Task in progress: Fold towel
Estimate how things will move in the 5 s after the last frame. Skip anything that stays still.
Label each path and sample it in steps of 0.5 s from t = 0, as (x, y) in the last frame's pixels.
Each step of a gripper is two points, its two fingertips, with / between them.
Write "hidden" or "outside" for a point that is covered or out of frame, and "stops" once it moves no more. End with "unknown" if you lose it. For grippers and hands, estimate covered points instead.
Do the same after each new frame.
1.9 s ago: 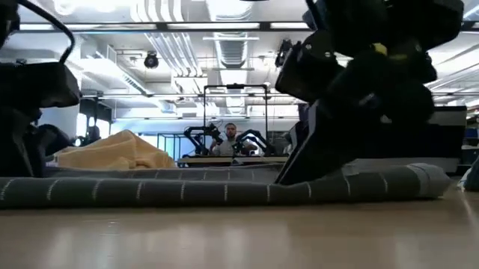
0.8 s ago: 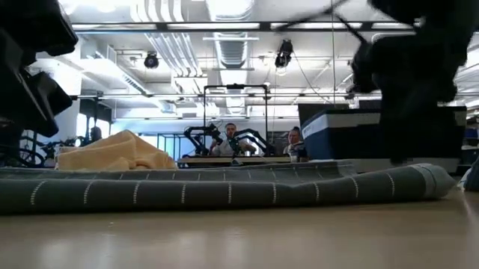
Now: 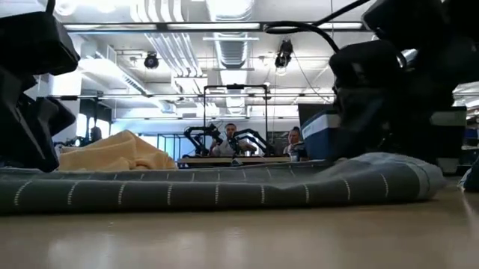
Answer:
gray checked towel: (211, 186) (210, 185) (251, 172) (237, 160) (193, 157) (173, 154) (172, 152) (174, 152) (162, 153) (133, 158) (108, 163)
left gripper: (48, 173)/(58, 167) (67, 167)/(77, 161) (92, 158)/(101, 152) (102, 166)/(110, 160) (72, 165)/(83, 160) (66, 169)/(79, 165) (164, 184)/(173, 180) (157, 140)/(164, 136) (72, 154)/(82, 151) (33, 188)/(46, 184) outside
right gripper: (326, 166)/(374, 166) (329, 178)/(341, 169) (390, 140)/(400, 133) (324, 91)/(337, 87) (249, 88)/(264, 84) (211, 90)/(227, 86) (201, 83)/(217, 80) (202, 87)/(217, 84) (180, 91)/(195, 89) (100, 102)/(114, 102) (45, 104)/(59, 112)

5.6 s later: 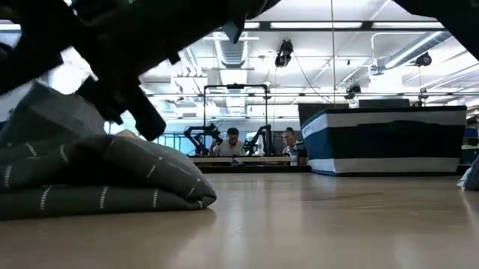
gray checked towel: (82, 166) (89, 174) (94, 179) (114, 186) (127, 191) (127, 191) (127, 190) (153, 182) (303, 174) (334, 173) (370, 172)
left gripper: outside (7, 56)/(17, 52) (16, 88)/(26, 84) (23, 137)/(35, 128) (30, 161)/(42, 153) (29, 161)/(41, 155) (22, 155)/(35, 148) (31, 149)/(43, 143) (33, 148)/(44, 143) (32, 142)/(44, 136) (74, 115)/(84, 110)
right gripper: (0, 99)/(15, 120) (0, 55)/(15, 102) (39, 74)/(63, 106) (139, 144)/(148, 146) (174, 189)/(168, 183) (174, 165)/(167, 159) (190, 105)/(183, 98) (283, 170)/(272, 164) (316, 147)/(309, 142) (316, 167)/(306, 162) (313, 134)/(305, 130)

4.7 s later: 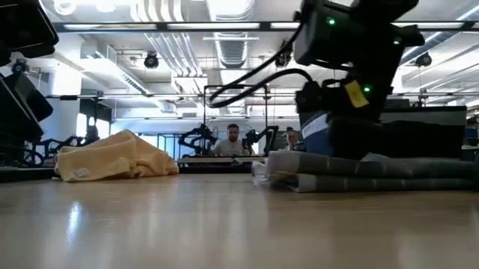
yellow waffle towel: (117, 158) (117, 158) (117, 158) (120, 161) (136, 154) (144, 163) (149, 170) (152, 170) (155, 170) (158, 169) (141, 171)
left gripper: (33, 142)/(45, 136) (101, 96)/(110, 92) (109, 150)/(121, 151) (130, 161)/(139, 159) (177, 121)/(185, 117) (145, 113)/(152, 109) (112, 125)/(119, 122) (94, 158)/(101, 154) (80, 185)/(89, 180) (66, 167)/(75, 163) outside
right gripper: (346, 166)/(335, 161) (291, 113)/(285, 108) (278, 159)/(272, 155) (276, 168)/(270, 163) (273, 167)/(267, 163) (243, 139)/(237, 134) (222, 134)/(218, 128) (216, 165)/(220, 157) (212, 189)/(220, 181) (243, 190)/(236, 184) (258, 196)/(246, 186)

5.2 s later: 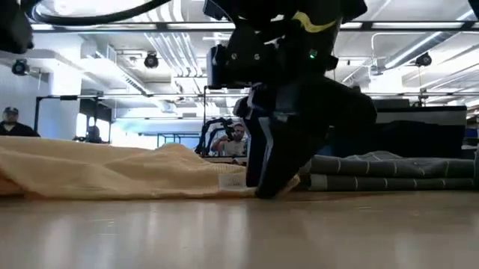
yellow waffle towel: (135, 172) (134, 174) (131, 178) (135, 178) (138, 178) (142, 178) (147, 190) (152, 206) (137, 204) (100, 184) (100, 183)
left gripper: outside outside outside outside outside (1, 172)/(8, 167) (12, 153)/(20, 149) (26, 130)/(34, 126) (13, 194)/(20, 189) (73, 141)/(81, 136) (73, 152)/(81, 148)
right gripper: (263, 199)/(250, 187) (266, 199)/(257, 182) (284, 196)/(274, 178) (291, 197)/(279, 184) (266, 186)/(256, 179) (240, 176)/(234, 174) (236, 155)/(231, 153) (238, 131)/(232, 128) (230, 176)/(222, 170) (224, 149)/(217, 144) (224, 148)/(218, 143)

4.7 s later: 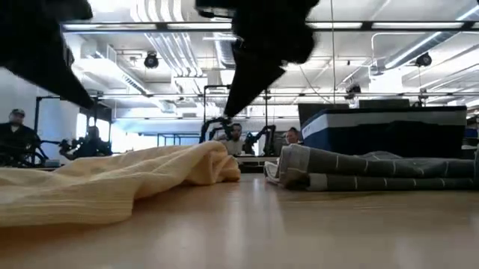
yellow waffle towel: (101, 182) (99, 185) (106, 179) (112, 173) (138, 170) (133, 167) (135, 170) (137, 172) (147, 175) (189, 181) (232, 187)
left gripper: (88, 110)/(96, 105) (64, 181)/(72, 176) (62, 173)/(70, 169) (60, 164)/(69, 161) (46, 176)/(58, 172) (36, 169)/(47, 166) (40, 173)/(52, 169) (43, 176)/(57, 171) (46, 179)/(60, 173) (43, 175)/(57, 170) (41, 171)/(53, 167)
right gripper: (230, 118)/(224, 114) (220, 167)/(214, 162) (185, 171)/(190, 164) (150, 174)/(166, 166) (186, 188)/(198, 178) (184, 149)/(190, 142) (174, 161)/(183, 155) (163, 174)/(176, 167) (168, 182)/(182, 174) (235, 171)/(239, 160) (301, 161)/(295, 146)

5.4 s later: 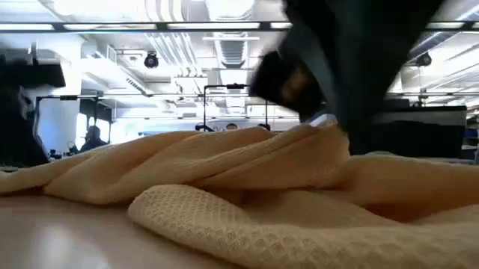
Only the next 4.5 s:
yellow waffle towel: (266, 191) (266, 191) (266, 191) (258, 189) (237, 180) (208, 163) (178, 145) (207, 162) (225, 172) (225, 172)
left gripper: (39, 168)/(51, 164) (58, 125)/(68, 119) (38, 161)/(57, 151) (31, 161)/(56, 151) (53, 114)/(61, 111) (55, 95)/(64, 92) (57, 76)/(66, 73) (94, 101)/(101, 98) (58, 148)/(75, 142) (5, 180)/(31, 171)
right gripper: (355, 152)/(341, 134) (260, 100)/(252, 94) (294, 145)/(285, 140) (285, 125)/(277, 120) (271, 87)/(264, 82) (244, 94)/(237, 89) (218, 101)/(209, 96) (227, 132)/(218, 127) (231, 149)/(223, 144) (229, 151)/(222, 146)

